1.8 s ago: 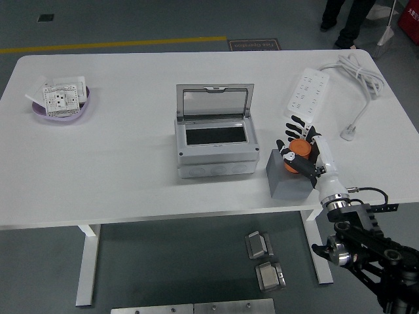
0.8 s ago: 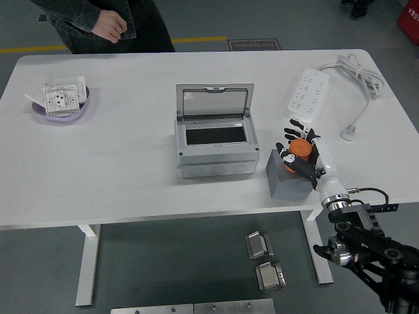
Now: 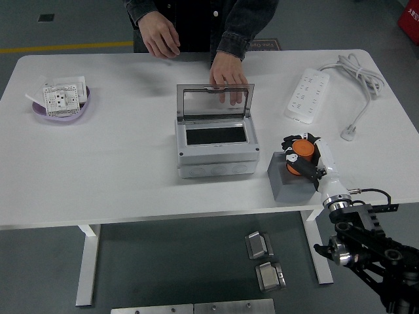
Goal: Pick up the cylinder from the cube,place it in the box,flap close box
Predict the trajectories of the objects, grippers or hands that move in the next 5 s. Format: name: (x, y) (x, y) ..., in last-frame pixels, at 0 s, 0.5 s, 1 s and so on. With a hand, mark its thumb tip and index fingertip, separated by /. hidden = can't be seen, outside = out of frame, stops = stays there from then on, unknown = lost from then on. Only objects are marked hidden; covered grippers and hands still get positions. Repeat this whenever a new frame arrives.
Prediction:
orange cylinder: (301, 157) (303, 140) (260, 113) (240, 112) (228, 120) (223, 124) (221, 123) hidden hidden hidden hidden
black and white robot hand: (287, 148)/(285, 139) (289, 135)/(287, 121) (242, 119)/(237, 105) (222, 118)/(217, 104) (208, 128)/(204, 113) (203, 133)/(199, 117) (200, 130)/(195, 105) (199, 133)/(194, 96) (198, 126)/(196, 83) (198, 106)/(203, 65) (204, 92)/(215, 56)
human hand on the left: (179, 44)/(178, 54) (202, 95)/(194, 104) (198, 102)/(192, 111) (198, 101)/(192, 112) (197, 97)/(192, 112) (196, 93)/(192, 112) (196, 92)/(192, 112) stops
human hand on the right: (213, 88)/(222, 102) (218, 89)/(225, 110) (216, 87)/(225, 110) (218, 83)/(226, 109) (219, 82)/(225, 108) (220, 81)/(226, 108) (220, 78)/(226, 108) stops

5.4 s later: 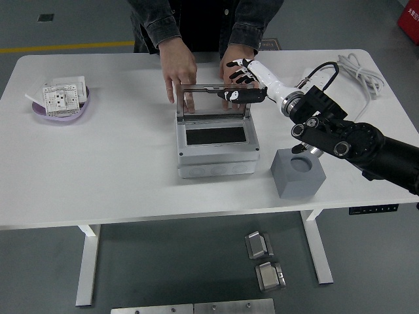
transparent hinged box lid: (215, 102) (215, 105) (215, 113) (216, 123) (216, 131) stops
black and white robot hand: (219, 94)/(227, 65) (211, 104)/(217, 74) (206, 122)/(209, 90) (199, 135)/(201, 102) (207, 141)/(209, 107) (262, 110)/(272, 81) (317, 78)/(332, 56) outside outside outside outside
human hand on the left: (194, 86)/(192, 112) (194, 84)/(192, 112) (194, 84)/(192, 111) (194, 84)/(192, 112) (186, 76)/(184, 100) (133, 43)/(129, 52) (52, 41)/(35, 42) outside outside outside outside
human hand on the right: (221, 78)/(225, 109) (221, 78)/(225, 109) (222, 79)/(225, 108) (222, 79)/(225, 108) (221, 81)/(225, 108) (219, 86)/(225, 109) outside outside outside outside outside

